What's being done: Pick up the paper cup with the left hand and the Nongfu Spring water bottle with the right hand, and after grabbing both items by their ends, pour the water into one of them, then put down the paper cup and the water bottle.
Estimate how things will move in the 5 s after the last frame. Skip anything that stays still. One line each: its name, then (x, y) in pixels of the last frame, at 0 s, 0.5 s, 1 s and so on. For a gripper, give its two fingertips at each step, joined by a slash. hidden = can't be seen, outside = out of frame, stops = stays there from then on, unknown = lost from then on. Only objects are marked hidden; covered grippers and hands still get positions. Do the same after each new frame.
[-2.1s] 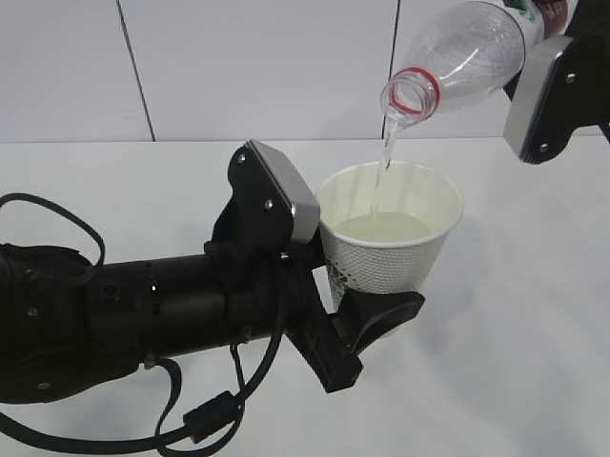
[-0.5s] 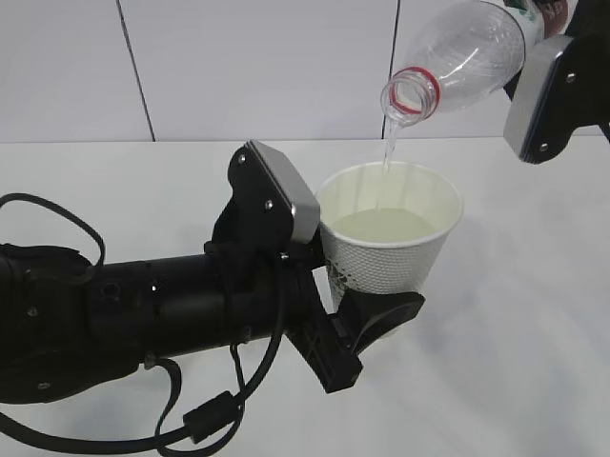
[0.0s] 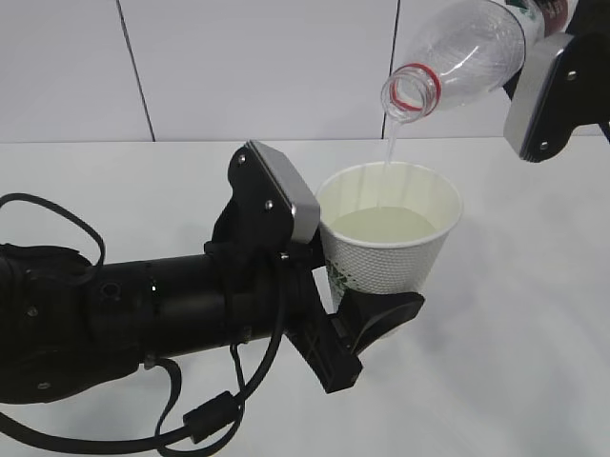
clear water bottle with red label: (495, 44) (497, 38) (502, 28) (506, 16) (507, 0) (510, 0) (512, 0) (512, 0) (515, 0) (522, 0) (540, 0)
robot's right gripper: (478, 40)/outside (477, 39)/outside (476, 39)/outside (473, 39)/outside (471, 38)/outside (469, 35)/outside (467, 32)/outside (467, 32)/outside (467, 36)/outside (469, 43)/(511, 4) (485, 31)/(531, 1)

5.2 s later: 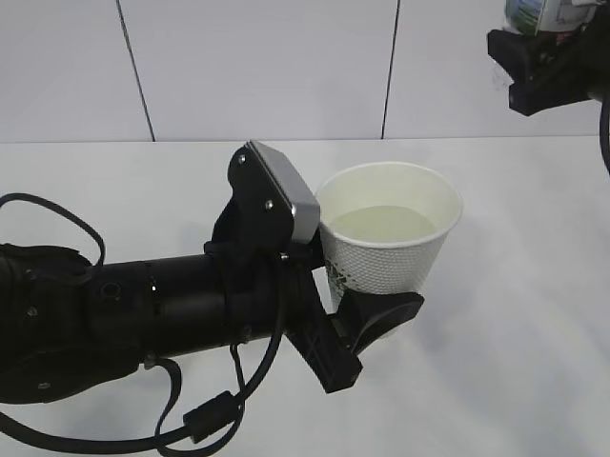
clear water bottle with red label: (548, 0) (568, 0) (579, 3) (592, 4) (588, 35) (586, 63) (588, 85) (586, 109) (582, 126) (578, 143) (569, 137)
robot's right gripper: (495, 42)/(541, 16) (510, 45)/(557, 28) (522, 51)/(569, 40) (536, 47)/(583, 44) (534, 79)/(581, 75) (534, 111)/(581, 107) (534, 118)/(582, 113) (542, 151)/(590, 148) (531, 172)/(578, 168) (529, 175)/(575, 171) (518, 179)/(563, 174)

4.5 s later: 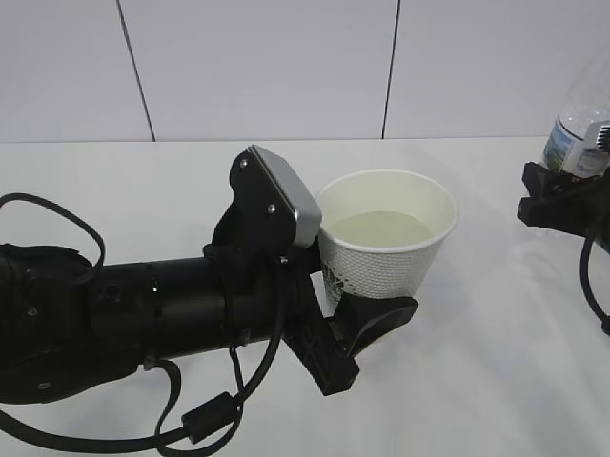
clear water bottle with red label: (579, 143) (569, 137) (558, 135) (542, 141) (525, 148) (520, 155) (516, 161) (516, 167) (515, 168) (516, 170) (518, 174)
robot's right gripper: (529, 175)/(575, 171) (518, 179)/(563, 174) (507, 174)/(550, 170) (493, 176)/(534, 172) (479, 184)/(517, 180) (474, 195)/(511, 191) (474, 194)/(511, 190) (470, 193)/(516, 188) (471, 186)/(518, 182) (483, 157)/(533, 153) (494, 157)/(546, 152)

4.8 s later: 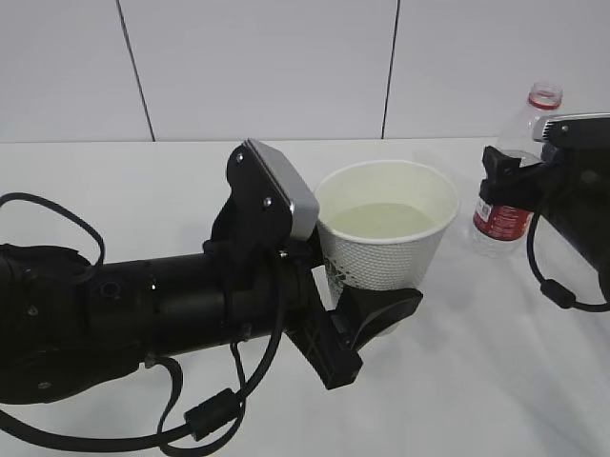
white paper cup: (383, 244) (383, 244) (381, 246) (379, 248) (369, 240) (342, 219) (315, 198) (275, 172) (217, 145) (160, 129) (114, 122)
robot's left gripper: (371, 250)/(411, 297) (371, 250)/(411, 297) (368, 253)/(408, 300) (367, 254)/(407, 301) (367, 254)/(407, 301) (359, 245)/(401, 288) (328, 218)/(370, 253) (271, 187)/(312, 212) (216, 160)/(257, 176) (161, 146)/(203, 156) (115, 138)/(159, 144)
robot's right gripper: (489, 158)/(540, 153) (491, 153)/(547, 147) (505, 135)/(565, 128) (527, 148)/(590, 141) (545, 178)/(608, 172) (544, 182)/(606, 175) stops

